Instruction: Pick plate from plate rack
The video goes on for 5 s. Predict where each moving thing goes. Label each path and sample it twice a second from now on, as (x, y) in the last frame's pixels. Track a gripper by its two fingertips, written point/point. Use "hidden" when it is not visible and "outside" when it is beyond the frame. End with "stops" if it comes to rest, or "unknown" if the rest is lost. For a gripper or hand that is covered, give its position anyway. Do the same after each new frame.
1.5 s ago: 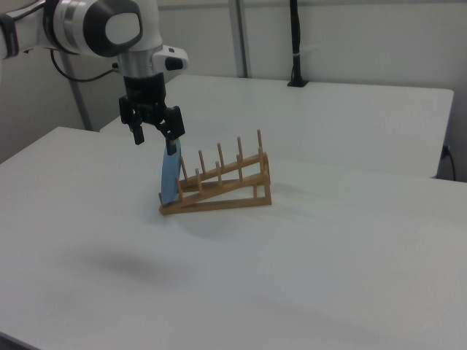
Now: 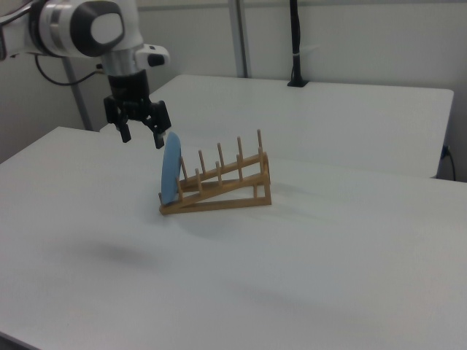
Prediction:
blue plate: (171, 169) (171, 169) (172, 169) (175, 167) (177, 166) (177, 166) (177, 165) (176, 163) (174, 151) (173, 133) (171, 139)
gripper: (160, 147)/(129, 141) (165, 129)/(138, 135) (171, 138)/(154, 148) (173, 135)/(167, 139) (172, 136)/(171, 136) (175, 132)/(166, 139) (177, 133)/(163, 144) (179, 142)/(174, 146) (178, 139)/(176, 141) (177, 117)/(175, 118) (180, 92)/(177, 91)

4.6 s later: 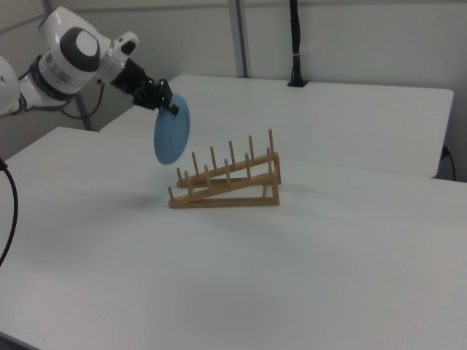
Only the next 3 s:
blue plate: (172, 129) (170, 142) (169, 154) (175, 208) (178, 229) (180, 241) (182, 249)
gripper: (176, 112)/(174, 113) (187, 90)/(185, 89) (201, 150)/(198, 147) (206, 209)/(203, 206) (210, 243)/(206, 240) (226, 267)/(204, 255) (238, 248)/(205, 233)

